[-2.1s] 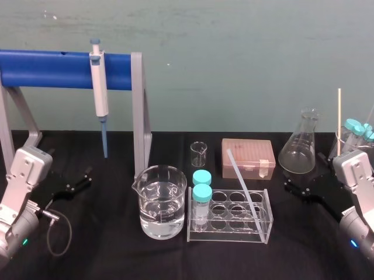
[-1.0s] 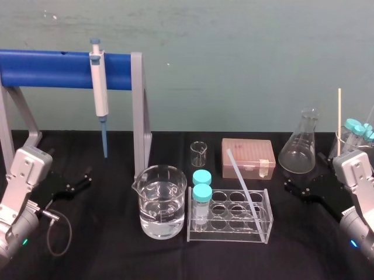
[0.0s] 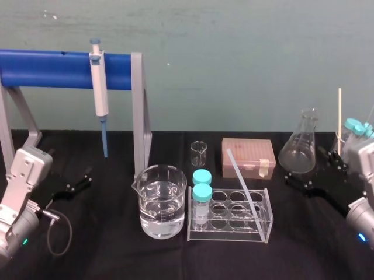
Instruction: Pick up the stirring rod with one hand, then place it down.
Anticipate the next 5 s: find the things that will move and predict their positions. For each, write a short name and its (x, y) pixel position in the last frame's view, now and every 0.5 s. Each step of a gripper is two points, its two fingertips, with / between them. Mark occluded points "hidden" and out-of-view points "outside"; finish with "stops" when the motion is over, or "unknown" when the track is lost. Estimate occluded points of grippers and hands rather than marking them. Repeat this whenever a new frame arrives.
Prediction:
translucent white stirring rod: (247, 195) (247, 195) (247, 195) (247, 195) (247, 195) (247, 195) (248, 195) (248, 190) (249, 180) (253, 169) (261, 142)
robot's right gripper: (282, 165)/(314, 149) (264, 177)/(293, 158) (234, 184)/(261, 164) (217, 179)/(244, 159) (217, 178)/(244, 159) (221, 174)/(240, 161) (228, 170)/(235, 166) (231, 167)/(234, 165) (235, 157)/(237, 155) (240, 151)/(243, 149) (252, 109)/(255, 107)

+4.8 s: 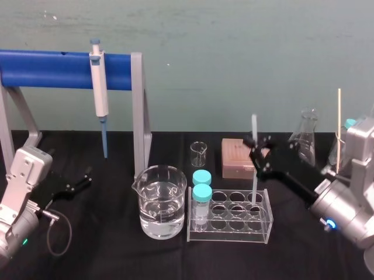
translucent white stirring rod: (255, 160) (271, 114) (273, 121) (274, 126) (273, 128) (272, 131) (271, 132) (271, 134) (271, 135) (268, 145) (263, 162)
robot's right gripper: (243, 138)/(245, 136) (263, 87)/(265, 86) (264, 94)/(267, 92) (264, 100)/(266, 98) (262, 104)/(265, 102) (261, 105)/(263, 103) (260, 106)/(263, 104) (260, 108)/(262, 106) (259, 110)/(262, 108) (258, 121)/(260, 119) (252, 143)/(254, 141)

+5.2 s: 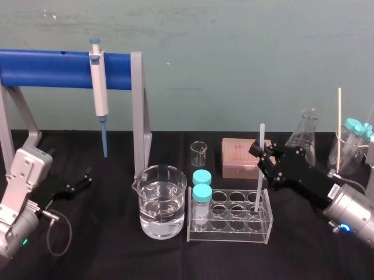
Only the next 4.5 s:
translucent white stirring rod: (261, 167) (257, 179) (256, 187) (255, 189) (248, 194) stops
robot's right gripper: (249, 145)/(252, 143) (246, 160)/(248, 158) (245, 167)/(247, 165) (244, 167)/(248, 164) (237, 171)/(250, 158) (246, 157)/(271, 140) (280, 157)/(311, 152) (277, 165)/(307, 160) stops

